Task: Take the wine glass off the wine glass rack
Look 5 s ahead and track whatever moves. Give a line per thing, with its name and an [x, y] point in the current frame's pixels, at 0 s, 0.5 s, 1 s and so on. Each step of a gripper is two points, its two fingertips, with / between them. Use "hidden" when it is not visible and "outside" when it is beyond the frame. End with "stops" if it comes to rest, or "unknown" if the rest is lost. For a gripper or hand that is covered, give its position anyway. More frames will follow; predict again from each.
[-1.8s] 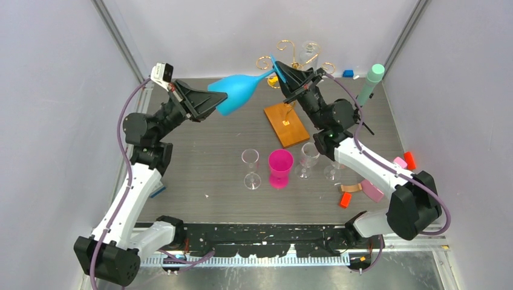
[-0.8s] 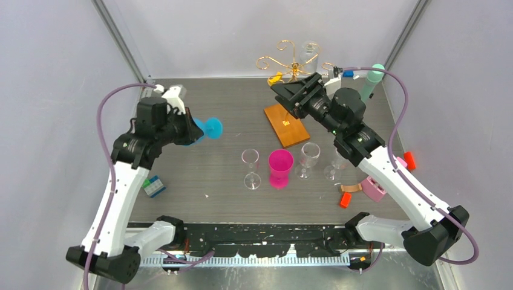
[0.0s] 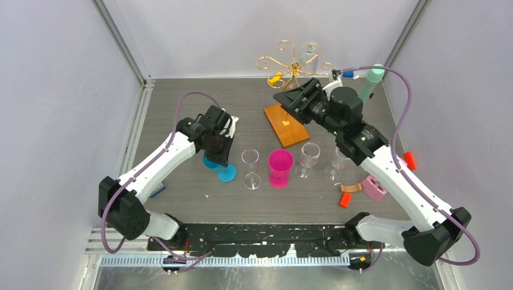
robot's left gripper: [225, 164]/[226, 164] [219, 153]/[233, 157] [203, 134]/[228, 142] [199, 134]/[224, 144] [198, 133]/[223, 144] [197, 133]/[222, 144] [196, 133]/[221, 144] [195, 132]/[220, 143] [193, 132]/[218, 143] stops
robot's right gripper: [275, 96]/[282, 104] [279, 94]/[286, 102] [287, 59]/[299, 69] [304, 46]/[312, 54] [316, 42]/[324, 51] [316, 46]/[321, 51] [316, 42]/[323, 50] [318, 42]/[322, 46] [315, 41]/[319, 46] [313, 40]/[316, 45] [315, 38]/[316, 42]

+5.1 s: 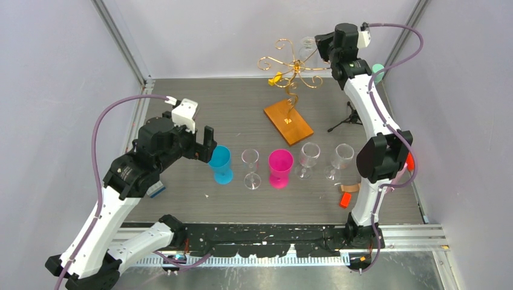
clear wine glass: [307, 53] [305, 51] [305, 51] [305, 51] [305, 51] [307, 51] [308, 50] [312, 51] [316, 52] [322, 51] [327, 52]
robot's right gripper: [315, 38]/[316, 41] [313, 37]/[314, 40] [313, 39]/[314, 42] [310, 39]/[313, 43] [309, 40]/[311, 43] [310, 37]/[311, 38] [312, 36]/[313, 37] [316, 38]/[317, 40] [323, 40]/[323, 41] [329, 39]/[329, 41] [335, 39]/[335, 41]

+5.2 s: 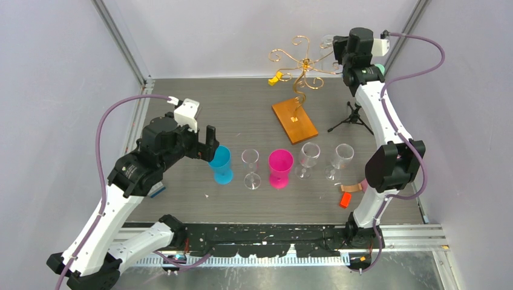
clear wine glass: [329, 52] [330, 54] [329, 54] [322, 54] [314, 54] [311, 49] [309, 36] [305, 21] [303, 14] [297, 11] [277, 41]
robot's left gripper: [192, 133]/[218, 142] [192, 133]/[218, 142] [192, 133]/[218, 142] [192, 133]/[218, 142] [192, 133]/[218, 142] [192, 133]/[218, 142] [192, 133]/[218, 142] [193, 133]/[219, 142] [198, 131]/[223, 140] [202, 127]/[227, 135] [215, 109]/[234, 109]
robot's right gripper: [337, 38]/[337, 40] [338, 42]/[338, 44] [336, 44]/[337, 45] [331, 44]/[331, 46] [318, 45]/[318, 47] [316, 37]/[317, 38] [316, 25]/[316, 26] [313, 9]/[314, 10] [312, 4]/[312, 6] outside [296, 27]/[296, 28]

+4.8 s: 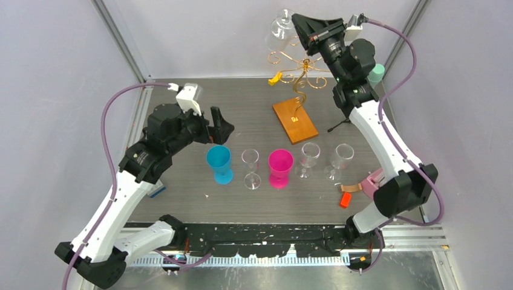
clear wine glass: [281, 31] [271, 60] [261, 89] [247, 94] [244, 94] [221, 91] [189, 132] [188, 156] [189, 167] stops
robot's left gripper: [209, 121]/[233, 125] [236, 102]/[242, 98] [245, 99]/[236, 89] [238, 97]/[231, 91] [235, 94]/[234, 93] [219, 92]/[220, 91] [195, 131]/[197, 131] [194, 160]/[196, 160] [194, 165]/[200, 164] [173, 140]/[198, 135] [145, 139]/[175, 134]
robot's right gripper: [295, 16]/[295, 17] [294, 61]/[293, 62] [281, 75]/[280, 76] [269, 77]/[267, 78] [269, 81]/[266, 83] [273, 85]/[264, 99] [283, 95]/[288, 107] [291, 111]/[300, 122] [302, 114]/[310, 125] [308, 119]/[318, 130] [388, 118]/[408, 134]

